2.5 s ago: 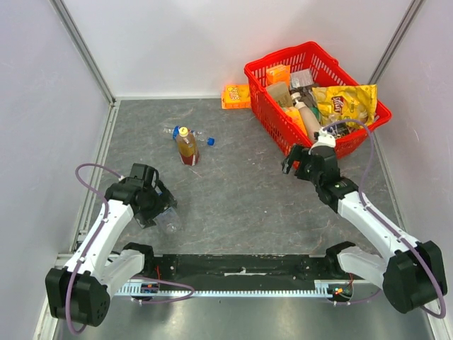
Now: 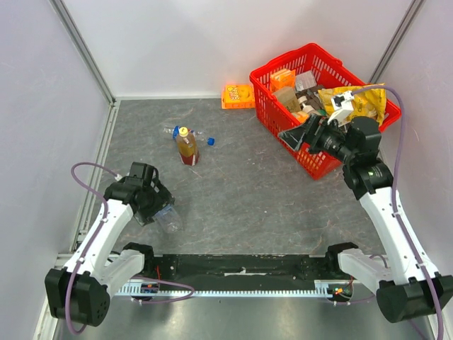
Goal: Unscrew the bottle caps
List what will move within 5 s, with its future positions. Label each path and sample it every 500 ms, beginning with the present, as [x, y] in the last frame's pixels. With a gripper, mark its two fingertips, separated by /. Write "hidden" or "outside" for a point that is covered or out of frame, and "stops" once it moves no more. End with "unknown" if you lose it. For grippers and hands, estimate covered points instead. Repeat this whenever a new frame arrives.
clear water bottle with blue label and white cap: [160, 211] [160, 211] [160, 211] [172, 196] [185, 179] [201, 189] [206, 191] [207, 192] [212, 192] [218, 188] [219, 181]
robot's left gripper: [154, 219]/[171, 203] [157, 225]/[172, 211] [165, 218]/[176, 209] [172, 199]/[182, 192] [185, 188]/[194, 187] [202, 201]/[208, 206] [206, 202]/[211, 207] [207, 202]/[212, 208] [202, 196]/[213, 204] [204, 186]/[215, 195] [213, 185]/[218, 198]
robot's right gripper: [281, 134]/[297, 134] [270, 130]/[285, 130] [265, 131]/[279, 130] [261, 135]/[274, 134] [244, 143]/[256, 139] [217, 148]/[223, 145] [213, 155]/[216, 154] [216, 157]/[217, 157] [223, 161]/[225, 159] [233, 159]/[234, 154] [234, 150]/[235, 145]

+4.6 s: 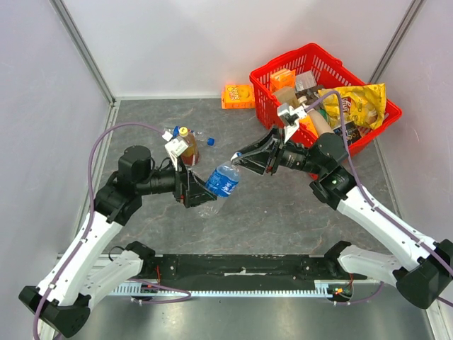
clear water bottle with blue label and white cap: [220, 186] [219, 179] [217, 178] [211, 180] [203, 174] [198, 167] [202, 168] [202, 170] [203, 172] stops
robot's left gripper: [207, 185]/[216, 196] [213, 184]/[218, 197] [214, 184]/[217, 193] [208, 188]/[213, 195] [191, 183]/[200, 189] [188, 174]/[197, 182] [186, 171]/[195, 180] [185, 173]/[195, 181] [187, 175]/[196, 184] stops
robot's right gripper: [234, 158]/[235, 153] [232, 148]/[233, 143] [230, 145]/[231, 140] [228, 146]/[236, 130] [228, 128]/[241, 117] [222, 136]/[234, 129] [223, 142]/[232, 138] [224, 141]/[230, 141] [222, 140]/[226, 141] [223, 146]/[226, 147] [224, 150]/[226, 151]

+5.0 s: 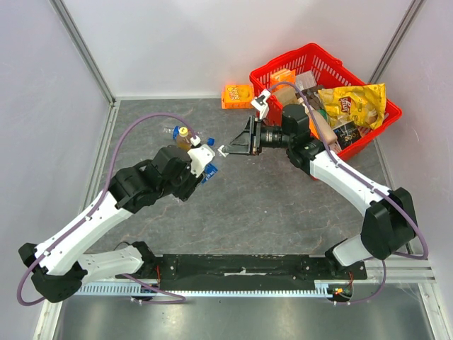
clear water bottle with blue label and white cap: [203, 175] [203, 175] [205, 177] [208, 181] [210, 181] [207, 183] stops
robot's left gripper: [186, 178]/[195, 186] [187, 178]/[195, 187] [187, 181]/[196, 190] [197, 188]/[205, 197] [201, 189]/[209, 198] [197, 191]/[205, 199] stops
robot's right gripper: [224, 150]/[226, 151] [224, 150]/[226, 150] [225, 153]/[225, 153] [231, 155]/[231, 155] [238, 161]/[239, 157] [233, 149]/[239, 141] [218, 151]/[225, 148] [218, 155]/[222, 153] [218, 158]/[221, 158] [218, 156]/[222, 156] [219, 154]/[222, 154]

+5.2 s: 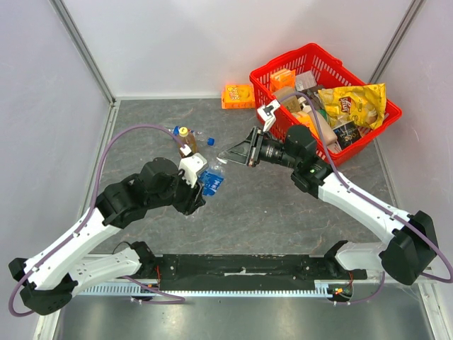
clear water bottle with blue label and white cap: [209, 186] [210, 186] [213, 187] [215, 191] [208, 193] [205, 192] [203, 191] [203, 192] [204, 194] [206, 193] [212, 189]
robot's left gripper: [197, 193]/[205, 201] [199, 192]/[207, 200] [205, 194]/[212, 202] [210, 198]/[216, 207] [195, 202]/[202, 210] [189, 198]/[196, 207] [189, 198]/[197, 207] [189, 199]/[197, 207] [189, 202]/[197, 210] [203, 205]/[209, 214] [206, 200]/[213, 208]
robot's right gripper: [220, 155]/[222, 155] [222, 154]/[224, 154] [226, 155]/[227, 154] [231, 158]/[232, 155] [231, 147]/[240, 133] [228, 148]/[235, 143] [219, 162]/[223, 160] [219, 166]/[221, 165] [219, 169]/[221, 168] [226, 168]/[226, 166] [233, 150]/[237, 141]

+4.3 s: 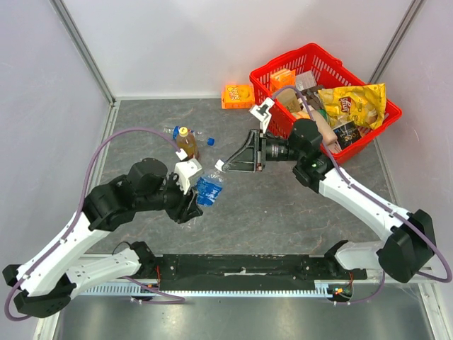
clear water bottle with blue label and white cap: [205, 194] [210, 190] [216, 186] [219, 184] [220, 184] [221, 184] [223, 187] [224, 200] [226, 206] [229, 213] [223, 202]
robot's left gripper: [197, 203]/[203, 212] [208, 200]/[214, 209] [211, 193]/[219, 200] [213, 193]/[221, 199] [214, 192]/[222, 199] [215, 193]/[223, 199] [220, 196]/[227, 202] [228, 210]/[229, 219] [232, 225]/[228, 234] [233, 230]/[226, 238] [228, 211]/[230, 220]
robot's right gripper: [223, 168]/[223, 166] [231, 161]/[231, 157] [225, 141]/[234, 137] [215, 144]/[223, 143] [216, 144]/[220, 144] [217, 145]/[221, 144] [218, 146]/[222, 144] [222, 157]/[221, 152] [233, 172]/[228, 165] [241, 179]/[234, 171] [239, 159]/[240, 137]

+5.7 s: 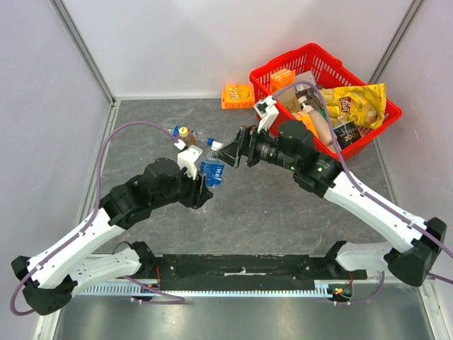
clear water bottle with blue label and white cap: [210, 178] [210, 179] [209, 181] [209, 182] [208, 183] [215, 189] [221, 203] [223, 213] [221, 205] [219, 195] [217, 187]
robot's left gripper: [203, 188]/[212, 194] [200, 190]/[209, 195] [200, 191]/[209, 196] [199, 193]/[208, 198] [199, 193]/[208, 198] [212, 198]/[218, 205] [226, 211]/[226, 221] [228, 223]/[225, 234] [226, 215]/[227, 224] [214, 200]/[221, 206] [206, 198]/[215, 204]
robot's right gripper: [215, 153]/[231, 147] [212, 150]/[225, 147] [210, 148]/[220, 146] [212, 147]/[216, 147] [211, 147]/[216, 147] [219, 151]/[222, 148] [228, 166]/[227, 159] [234, 182]/[230, 174] [236, 176]/[233, 145] [224, 145]/[236, 130] [225, 137]/[239, 135]

